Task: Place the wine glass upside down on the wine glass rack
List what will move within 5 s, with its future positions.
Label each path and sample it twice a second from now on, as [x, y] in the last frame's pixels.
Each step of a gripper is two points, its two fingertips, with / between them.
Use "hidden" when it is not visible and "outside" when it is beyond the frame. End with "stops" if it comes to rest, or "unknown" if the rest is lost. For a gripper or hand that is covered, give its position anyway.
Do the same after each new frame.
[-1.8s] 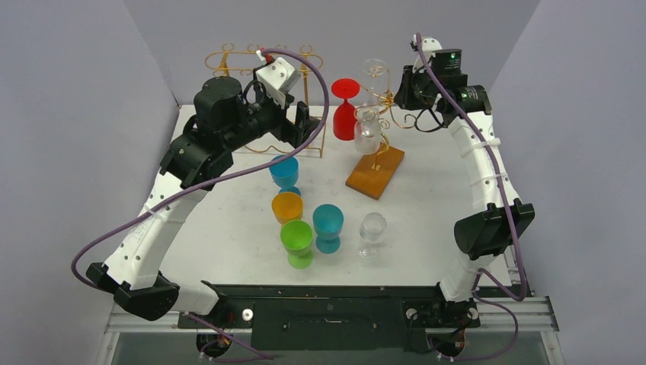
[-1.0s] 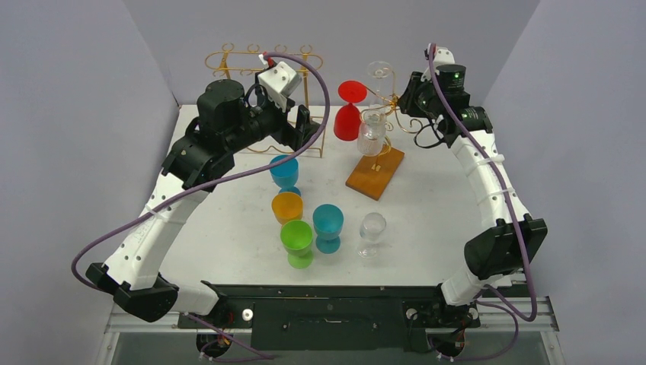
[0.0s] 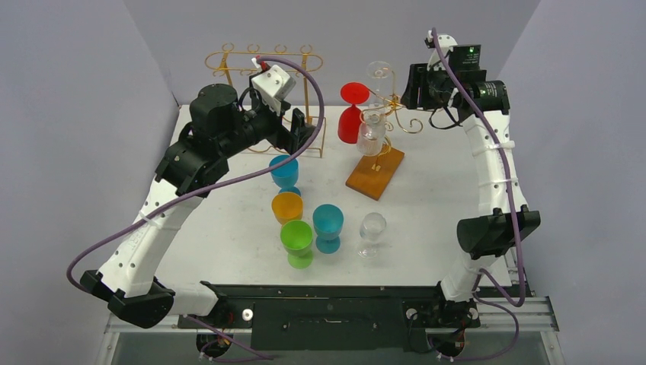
gold rack with wooden base: [383, 138] [383, 138] [383, 138] [383, 138] [383, 138] [384, 138] [381, 136] [374, 133] [370, 130] stops
red wine glass: [352, 114] [352, 114] [352, 114] [352, 114] [352, 114] [354, 114] [351, 111] [345, 103] [345, 97] stops
clear wine glass: [371, 133] [371, 133] [371, 133] [371, 133] [372, 133] [373, 133] [366, 131] [352, 123] [344, 115] stops
robot's left gripper: [291, 106]/[316, 127] [288, 104]/[313, 126] [286, 103]/[312, 125] [285, 104]/[311, 126] [286, 104]/[311, 127] [285, 104]/[310, 126] [283, 104]/[309, 126] [280, 106]/[306, 129] [280, 106]/[305, 129] [278, 106]/[304, 130] [274, 113]/[301, 135]
robot's right gripper: [401, 101]/[417, 99] [396, 97]/[418, 85] [393, 114]/[409, 97] [394, 114]/[408, 95] [387, 113]/[402, 93] [384, 113]/[398, 93] [379, 110]/[392, 97] [371, 106]/[386, 96] [366, 102]/[383, 95] [366, 100]/[385, 94] [362, 97]/[387, 92]

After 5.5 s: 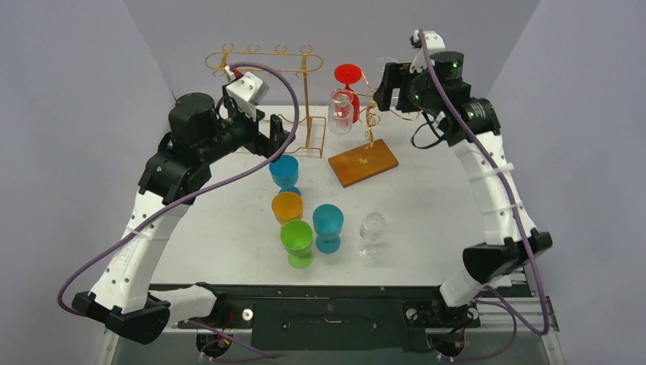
teal wine glass: [328, 227] [328, 227] [328, 227] [328, 227] [328, 224] [324, 193] [321, 163] [309, 167] [297, 164] [293, 185] [295, 186]
robot's left gripper: [265, 114]/[295, 135] [227, 136]/[258, 146] [221, 161]/[252, 173] [224, 166]/[253, 180] [226, 169]/[255, 183] [240, 164]/[266, 182] [267, 161]/[288, 178] [278, 165]/[280, 167] [261, 132]/[262, 134] [271, 146]/[272, 148] [283, 154]/[284, 156]
robot's right gripper: [374, 96]/[402, 93] [320, 169]/[340, 159] [314, 208]/[331, 197] [337, 211]/[348, 205] [336, 216]/[339, 214] [340, 161]/[343, 160] [341, 147]/[343, 145] [328, 151]/[331, 148] [346, 173]/[365, 154] [301, 187]/[311, 162] [285, 195]/[295, 169]

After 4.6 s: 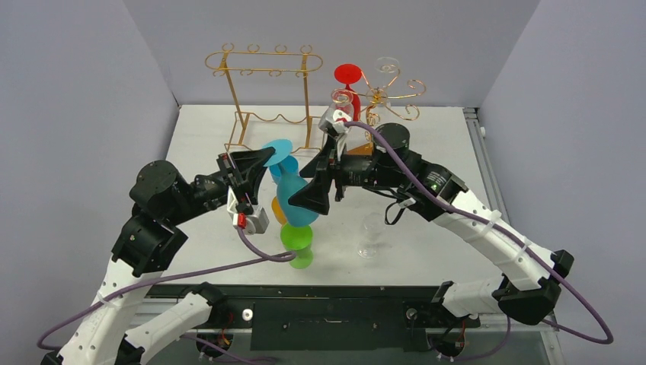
teal wine glass: [292, 189] [296, 185] [302, 177] [328, 157] [373, 152] [386, 161] [394, 176] [410, 206] [410, 208] [403, 190] [398, 176]
robot's left gripper: [275, 150]/[276, 152] [283, 153]/[283, 155] [281, 146]/[283, 152] [272, 125]/[288, 161] [267, 121]/[289, 162] [264, 131]/[286, 171] [264, 135]/[285, 175] [266, 142]/[286, 182] [267, 146]/[285, 186] stops
robot's right gripper: [289, 198]/[299, 172] [285, 196]/[294, 174] [297, 184]/[305, 164] [329, 153]/[341, 137] [374, 154]/[390, 146] [380, 137]/[395, 132] [382, 140]/[397, 136] [411, 162]/[428, 167] [437, 187]/[456, 200] [423, 187]/[437, 199] [423, 171]/[433, 183]

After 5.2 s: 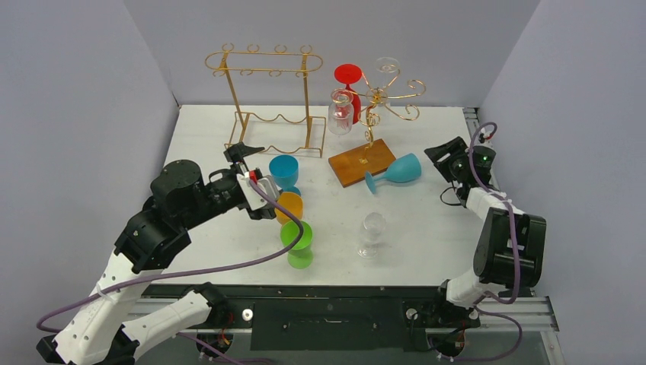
teal wine glass: [397, 171] [397, 172] [389, 177] [390, 180] [401, 164] [398, 163] [382, 161] [370, 162] [339, 173] [329, 183] [339, 189]
robot's left gripper: [265, 149]/[283, 189] [266, 149]/[284, 189] [266, 150]/[284, 190] [271, 154]/[288, 194] [280, 155]/[298, 193] [306, 156]/[323, 188] [331, 160]/[345, 179] [331, 154]/[333, 155] [303, 135]/[304, 138] [315, 158]/[315, 160] [326, 167]/[326, 169]
robot's right gripper: [426, 151]/[435, 163] [416, 150]/[425, 160] [405, 163]/[409, 167] [401, 172]/[402, 173] [418, 147]/[419, 148] [416, 156]/[417, 156] [403, 155]/[404, 155] [388, 162]/[390, 160] [391, 183]/[403, 175] [355, 176]/[367, 161] [330, 196]/[337, 171]

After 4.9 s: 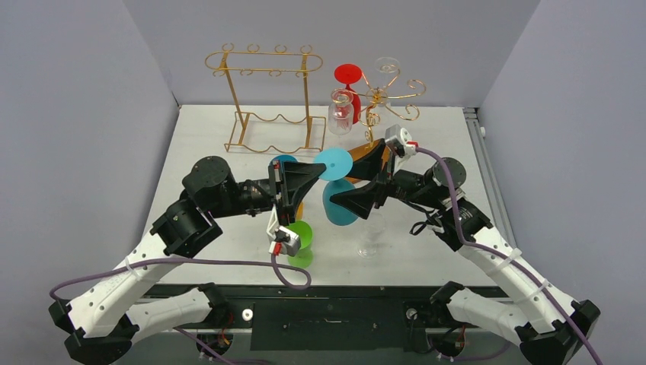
teal wine glass: [339, 190] [337, 186] [358, 166] [379, 153] [382, 148] [374, 143] [366, 138] [378, 134] [381, 149] [378, 163] [376, 168]
robot's left gripper: [326, 167]/[326, 169] [325, 165]/[325, 167] [327, 147]/[329, 178] [321, 140]/[326, 177] [315, 143]/[322, 181] [315, 146]/[322, 185] [314, 146]/[321, 185] [311, 148]/[319, 186] [340, 155]/[341, 186] [377, 140]/[377, 163] [379, 143]/[376, 165]
robot's right gripper: [331, 195]/[337, 170] [330, 197]/[337, 173] [346, 174]/[358, 157] [374, 156]/[393, 147] [373, 145]/[390, 139] [369, 136]/[386, 130] [355, 138]/[372, 131] [366, 134]/[384, 129] [369, 151]/[388, 142] [366, 170]/[383, 157] [364, 174]/[379, 158]

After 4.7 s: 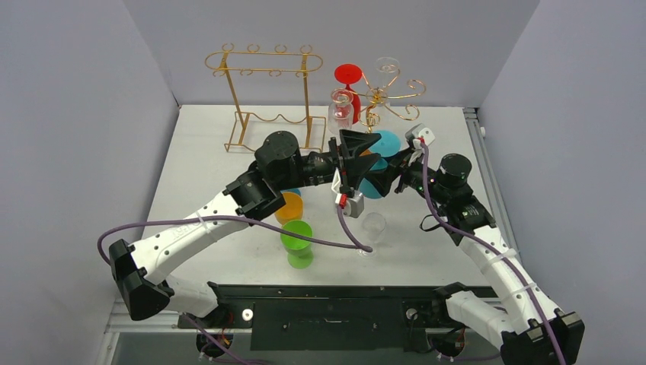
teal wine glass: [376, 167] [376, 168] [376, 168] [378, 167] [379, 157] [380, 146] [378, 136] [374, 135] [367, 140] [364, 146] [368, 149]
robot's left gripper: [381, 138]/[381, 154] [377, 141]/[373, 166] [375, 144]/[375, 148] [369, 136]/[368, 140] [364, 119]/[365, 145] [325, 118]/[335, 154] [318, 132]/[327, 168] [318, 137]/[327, 173] stops
robot's right gripper: [364, 172]/[380, 158] [363, 174]/[378, 159] [360, 176]/[374, 161] [369, 169]/[384, 155] [372, 159]/[388, 148] [373, 145]/[389, 136] [369, 133]/[385, 126] [362, 136]/[378, 128] [357, 138]/[372, 131] [356, 145]/[371, 137] [359, 149]/[375, 140]

